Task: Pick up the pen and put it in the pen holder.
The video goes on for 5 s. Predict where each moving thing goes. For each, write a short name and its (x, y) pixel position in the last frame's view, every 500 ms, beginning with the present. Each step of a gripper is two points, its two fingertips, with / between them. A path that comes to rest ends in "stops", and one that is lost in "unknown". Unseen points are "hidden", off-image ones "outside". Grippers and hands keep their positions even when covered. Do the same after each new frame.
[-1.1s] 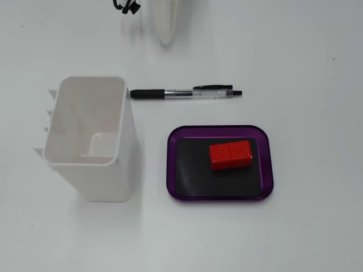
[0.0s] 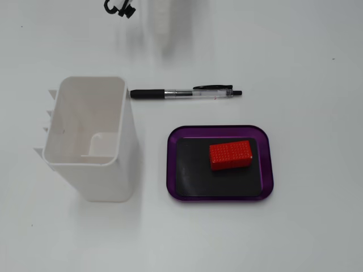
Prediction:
black and clear pen: (184, 93) (184, 93) (184, 93) (184, 93) (184, 92) (187, 78) (173, 19) (175, 28) (110, 108) (99, 115) (157, 121)
white robot gripper: (162, 48)/(166, 44) (149, 17)/(156, 15) (187, 67)/(188, 66) (193, 107)/(192, 87) (192, 101)/(192, 89) (193, 86)/(193, 77) (178, 24)/(181, 19) (175, 33)/(179, 27) (101, 114)/(117, 108) (87, 120)/(104, 114) (147, 127)/(159, 121)

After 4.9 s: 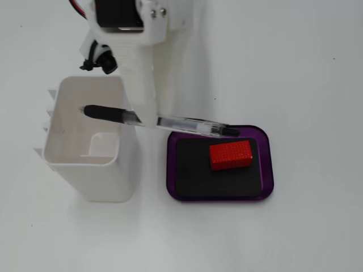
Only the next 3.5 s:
black and clear pen: (159, 121) (149, 126) (140, 147) (143, 202) (133, 201) stops
white robot gripper: (150, 126)/(161, 121) (139, 128)/(153, 121) (133, 129)/(150, 124) (127, 132)/(148, 123) (138, 46)/(152, 38) (149, 47)/(159, 40) (159, 47)/(166, 42) (168, 48)/(172, 44)

